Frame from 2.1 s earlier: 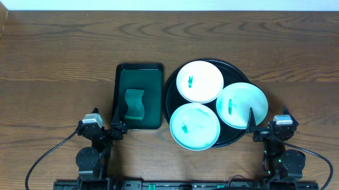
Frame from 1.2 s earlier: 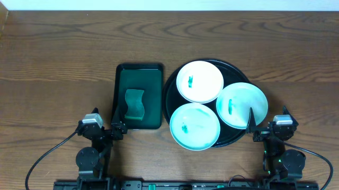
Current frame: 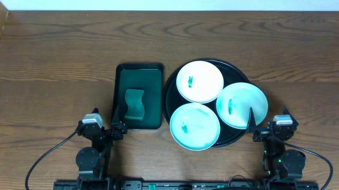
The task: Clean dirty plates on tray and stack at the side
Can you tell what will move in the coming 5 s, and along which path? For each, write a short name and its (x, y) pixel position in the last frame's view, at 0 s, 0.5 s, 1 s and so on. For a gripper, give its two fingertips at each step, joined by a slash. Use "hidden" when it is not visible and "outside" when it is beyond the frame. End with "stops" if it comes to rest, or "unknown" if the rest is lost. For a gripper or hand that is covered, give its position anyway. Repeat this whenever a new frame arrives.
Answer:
robot's left gripper: (96, 109)/(116, 106) (96, 109)/(116, 106) (96, 109)/(116, 106) (99, 109)/(119, 106) (92, 101)/(114, 97) (95, 95)/(118, 90) (119, 106)/(124, 105) (119, 106)/(129, 103) (117, 106)/(131, 101) (119, 112)/(132, 107) (119, 111)/(132, 107)
robot's right gripper: (251, 109)/(281, 107) (251, 109)/(281, 107) (251, 109)/(281, 107) (252, 107)/(279, 109) (246, 108)/(271, 108) (250, 93)/(277, 97) (257, 102)/(259, 102) (246, 104)/(257, 107) (221, 105)/(231, 105) (212, 117)/(218, 115) (213, 115)/(215, 115)

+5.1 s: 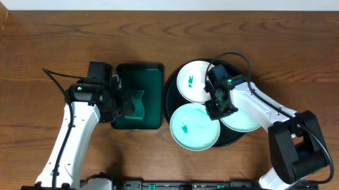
green sponge: (135, 105) (135, 105) (135, 105) (135, 105) (135, 105) (135, 105) (135, 105) (134, 105) (133, 98) (132, 88) (132, 88)
robot's left gripper: (119, 111)/(132, 107) (119, 111)/(132, 107) (119, 111)/(132, 106) (120, 105)/(131, 101) (124, 103)/(134, 100) (129, 105)/(138, 103) (129, 104)/(138, 103) (130, 105)/(135, 105) (132, 95)/(133, 95) (130, 86)/(131, 86) (130, 86)/(131, 86)
robot's right gripper: (214, 115)/(214, 115) (215, 114)/(217, 114) (209, 102)/(221, 99) (214, 86)/(226, 85) (226, 75)/(235, 75) (223, 82)/(232, 82) (224, 81)/(231, 82) (224, 81)/(225, 81) (222, 81)/(222, 81) (217, 83)/(217, 83) (216, 81)/(216, 81)

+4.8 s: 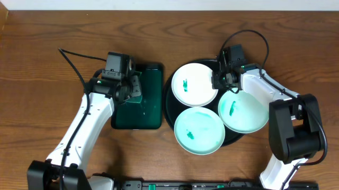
green sponge: (132, 88) (132, 88) (132, 88) (132, 88) (132, 89) (132, 89) (132, 89) (132, 88) (129, 86) (128, 81) (136, 77)
robot's left gripper: (130, 86)/(131, 86) (130, 87)/(131, 86) (130, 87)/(131, 86) (130, 87)/(131, 87) (129, 87)/(131, 87) (129, 87)/(131, 87) (129, 87)/(131, 87) (129, 87)/(131, 87) (127, 88)/(128, 88) (126, 79)/(127, 78) (132, 77)/(133, 77)

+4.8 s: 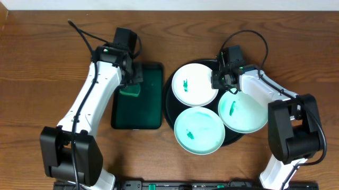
green sponge: (130, 79) (145, 74) (161, 71) (163, 71) (167, 70) (184, 74) (185, 83) (187, 84) (188, 77) (189, 70) (186, 83)
robot's left gripper: (129, 78)/(130, 78) (139, 72)/(140, 72) (159, 69)/(160, 69) (162, 69)/(163, 69) (166, 67)/(167, 67) (181, 71)/(182, 71) (183, 79)/(184, 79) (187, 81)/(188, 81) (195, 78)/(196, 78) (187, 66)/(188, 66) (184, 81)/(185, 80)

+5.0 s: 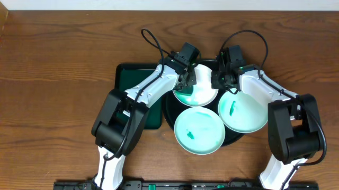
green sponge: (186, 83) (193, 89) (198, 79) (188, 76) (187, 84) (194, 89) (192, 82) (188, 81) (189, 88) (199, 91) (196, 75)
robot's left gripper: (184, 81)/(185, 80) (193, 88)/(194, 88) (196, 77)/(197, 77) (183, 71)/(184, 70) (183, 83)/(184, 83) (193, 89)/(194, 89) (192, 73)/(193, 73) (183, 79)/(184, 79) (190, 86)/(191, 85) (199, 89)/(200, 88) (193, 72)/(194, 72)

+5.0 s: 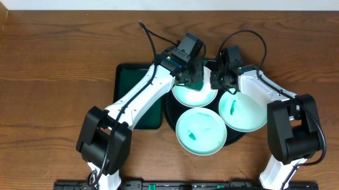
green sponge: (196, 75) (189, 83) (195, 85) (198, 84) (190, 75) (188, 83) (197, 89) (194, 87) (190, 85) (190, 81) (165, 80)
robot's left gripper: (193, 72)/(194, 72) (188, 80)/(189, 80) (191, 85)/(192, 85) (198, 77)/(199, 77) (185, 69)/(186, 69) (185, 82)/(186, 82) (199, 88)/(200, 88) (192, 71)/(193, 71) (188, 83)/(189, 83) (198, 85)/(199, 85) (157, 77)/(158, 77)

